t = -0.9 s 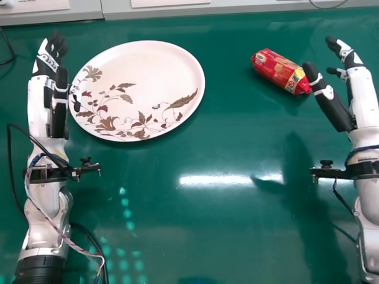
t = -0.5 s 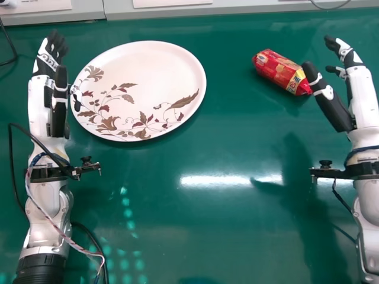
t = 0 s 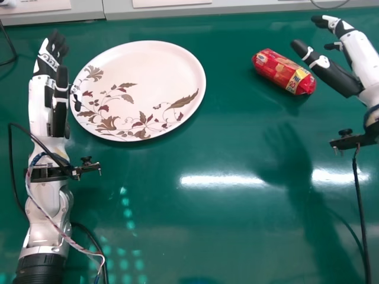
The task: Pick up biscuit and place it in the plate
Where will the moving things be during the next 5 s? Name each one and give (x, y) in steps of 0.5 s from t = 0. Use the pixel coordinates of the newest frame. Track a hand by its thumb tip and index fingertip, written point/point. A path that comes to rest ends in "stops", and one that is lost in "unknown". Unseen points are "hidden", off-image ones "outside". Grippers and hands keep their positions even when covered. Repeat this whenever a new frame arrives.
red biscuit packet: (283, 72) (283, 72) (283, 72) (283, 72) (283, 72) (283, 72) (282, 71) (281, 71) (280, 69) (281, 63) (278, 40)
right robot hand: (293, 42)/(312, 18) (277, 43)/(296, 27) (264, 65)/(284, 49) (264, 70)/(284, 54) (266, 71)/(288, 55) (268, 73)/(292, 56) (269, 79)/(294, 62) (269, 84)/(295, 65) (270, 77)/(294, 61) (273, 64)/(294, 52) (271, 44)/(294, 32)

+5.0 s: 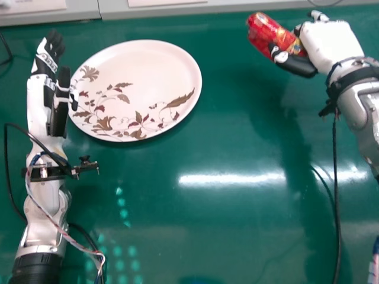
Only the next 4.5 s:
red biscuit packet: (278, 40) (239, 4) (172, 49) (137, 71) (139, 67) (143, 60) (144, 75) (145, 77) (146, 78) (147, 80)
left robot hand: (65, 67)/(53, 30) (67, 67)/(57, 33) (68, 61)/(60, 26) (69, 56)/(62, 21) (68, 54)/(61, 18) (68, 55)/(61, 18) (66, 54)/(59, 18) (72, 56)/(64, 20) (79, 58)/(68, 21) (86, 60)/(73, 23)
right robot hand: (271, 44)/(294, 32) (226, 1)/(252, 0) (165, 51)/(186, 38) (131, 75)/(149, 57) (132, 72)/(150, 55) (137, 64)/(155, 48) (136, 76)/(153, 34) (184, 78)/(198, 42) (232, 81)/(243, 51) (281, 83)/(288, 59)

